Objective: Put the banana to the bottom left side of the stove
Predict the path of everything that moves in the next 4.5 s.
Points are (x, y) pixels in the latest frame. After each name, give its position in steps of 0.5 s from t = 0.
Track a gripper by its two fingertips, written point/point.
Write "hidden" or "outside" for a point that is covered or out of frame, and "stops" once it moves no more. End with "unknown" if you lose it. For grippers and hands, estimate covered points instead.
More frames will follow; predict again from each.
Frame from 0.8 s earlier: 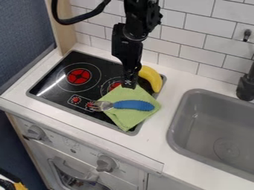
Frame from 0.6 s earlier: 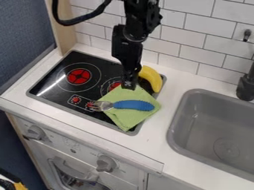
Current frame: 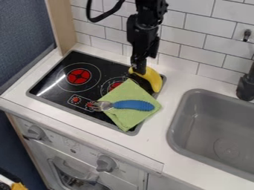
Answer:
yellow banana: (150, 76) (150, 76) (149, 77) (148, 76) (130, 53) (91, 49) (58, 71) (48, 84) (52, 86) (56, 87)
black robot gripper: (140, 74)/(153, 58) (145, 77)/(160, 64) (146, 90)/(160, 79) (146, 88)/(157, 77) (127, 62)/(139, 52) (88, 58)/(101, 48) (55, 81)/(69, 70) (44, 94)/(58, 82) (48, 97)/(62, 85) (51, 100)/(66, 85)

